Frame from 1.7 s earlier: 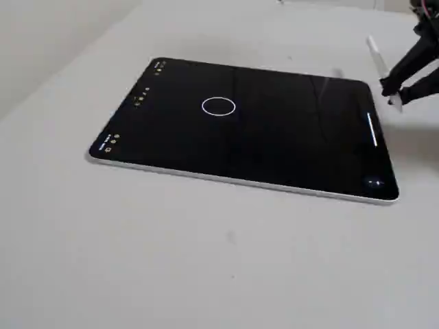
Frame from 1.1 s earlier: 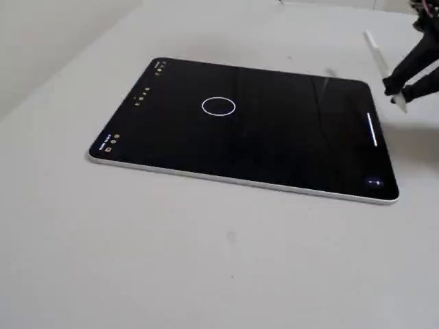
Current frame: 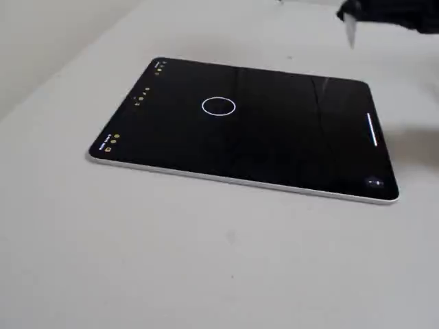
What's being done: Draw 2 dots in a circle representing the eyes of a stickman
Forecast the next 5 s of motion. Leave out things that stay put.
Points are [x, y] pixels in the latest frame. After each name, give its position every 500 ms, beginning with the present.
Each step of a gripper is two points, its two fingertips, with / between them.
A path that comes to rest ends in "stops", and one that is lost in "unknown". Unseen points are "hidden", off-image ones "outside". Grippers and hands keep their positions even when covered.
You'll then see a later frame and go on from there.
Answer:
white stylus pen: [347, 0] [287, 14] [226, 27] [202, 40] [200, 46] [199, 48] [200, 51] [200, 46] [199, 34] [199, 31] [199, 36]
black robot gripper: [342, 12]/[346, 16] [284, 31]/[287, 37] [225, 50]/[227, 57] [203, 66]/[204, 73] [202, 72]/[204, 79] [201, 74]/[203, 82] [202, 78]/[204, 86] [201, 72]/[203, 79] [199, 60]/[201, 67] [199, 58]/[201, 65] [202, 63]/[204, 71]

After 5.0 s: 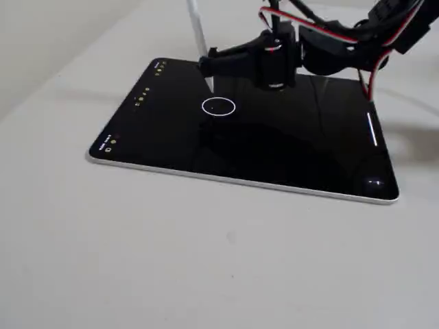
white stylus pen: [199, 36] [199, 40] [200, 45] [200, 47] [202, 29] [203, 28] [204, 34] [205, 37] [210, 9] hidden hidden
black robot gripper: [202, 63]/[204, 71] [203, 68]/[205, 75] [204, 72]/[207, 80] [204, 74]/[207, 82] [202, 52]/[204, 59] [203, 53]/[205, 59] [206, 61]/[207, 68] [207, 63]/[209, 70] [206, 27]/[210, 35] outside outside

